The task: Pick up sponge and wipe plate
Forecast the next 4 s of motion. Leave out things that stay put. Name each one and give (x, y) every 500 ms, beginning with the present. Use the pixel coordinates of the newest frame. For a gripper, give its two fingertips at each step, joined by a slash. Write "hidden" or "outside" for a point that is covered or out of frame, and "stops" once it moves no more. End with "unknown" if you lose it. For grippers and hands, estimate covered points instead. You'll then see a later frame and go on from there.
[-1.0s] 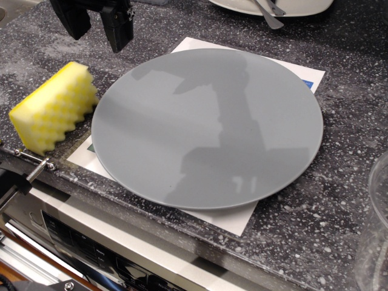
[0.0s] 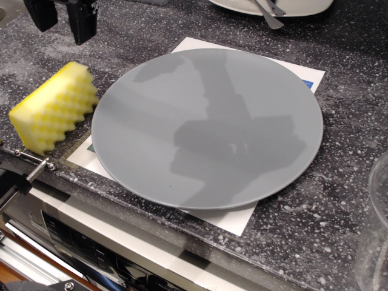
yellow sponge: (55, 107) (55, 107) (55, 107) (63, 98) (98, 68) (140, 98) (155, 109) (187, 123) (230, 134)
black robot gripper: (44, 32)/(79, 44) (44, 63)/(77, 76) (47, 87)/(78, 101) (60, 78)/(82, 88) (94, 42)/(115, 50) (135, 72)/(156, 80) (150, 85)/(170, 93) (182, 99)/(204, 105) (222, 109)/(247, 113)

